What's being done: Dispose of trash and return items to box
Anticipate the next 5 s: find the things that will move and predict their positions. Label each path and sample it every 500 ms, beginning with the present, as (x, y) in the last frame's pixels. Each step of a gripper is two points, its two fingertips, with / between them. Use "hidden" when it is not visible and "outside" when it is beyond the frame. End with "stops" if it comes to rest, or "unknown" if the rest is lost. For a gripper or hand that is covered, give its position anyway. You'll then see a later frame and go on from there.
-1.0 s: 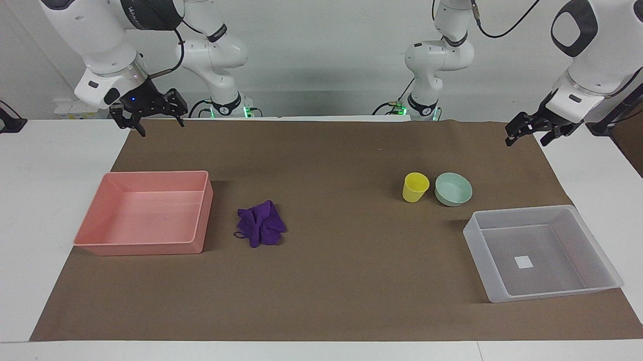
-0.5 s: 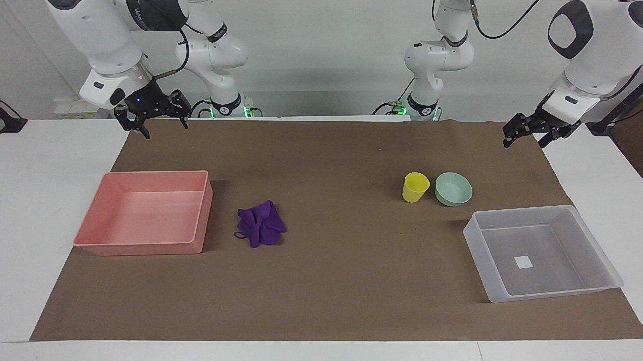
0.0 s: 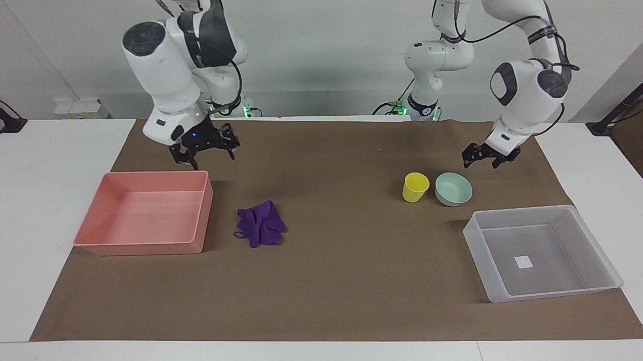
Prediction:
purple cloth: (260, 224) (260, 224) (259, 226) (255, 226) (238, 211) (202, 191) (175, 193) (179, 209) (181, 215) stops
pale green bowl: (453, 189) (453, 189) (456, 177) (494, 192) (519, 240) (513, 259) stops
yellow cup: (415, 187) (415, 187) (415, 187) (415, 187) (415, 187) (415, 187) (415, 187) (415, 186) (419, 185) (457, 195) (521, 236)
robot's left gripper: (466, 168)/(492, 167) (446, 184)/(462, 183) (459, 183)/(460, 183) (516, 182)/(517, 182) (530, 240)/(531, 240) (526, 253)/(538, 248) (480, 197)/(506, 190) (418, 181)/(439, 176) (425, 184)/(426, 184) (483, 192)/(485, 192) (530, 231)/(531, 230)
robot's right gripper: (202, 169)/(235, 159) (232, 207)/(262, 198) (246, 227)/(273, 218) (254, 225)/(262, 222) (242, 209)/(245, 208) (200, 185)/(203, 185) (171, 191)/(174, 191) (175, 203)/(180, 203) (162, 195)/(190, 191) (163, 173)/(195, 168) (154, 146)/(188, 141)

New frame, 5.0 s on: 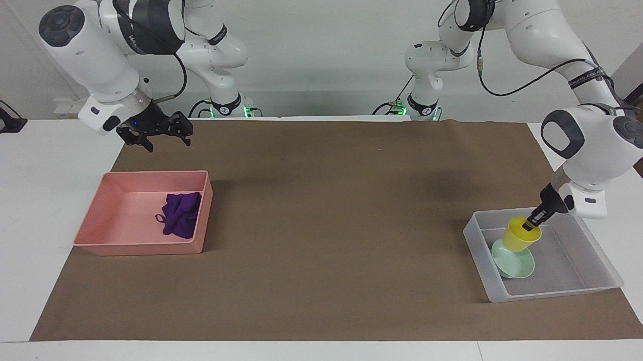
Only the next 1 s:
yellow cup: (520, 235) (523, 249) (522, 257)
robot's left gripper: (529, 227)/(530, 227) (532, 241)/(534, 240) (526, 239)/(540, 227)
robot's right gripper: (154, 148)/(188, 142) (156, 136)/(190, 129) (153, 133)/(187, 127)

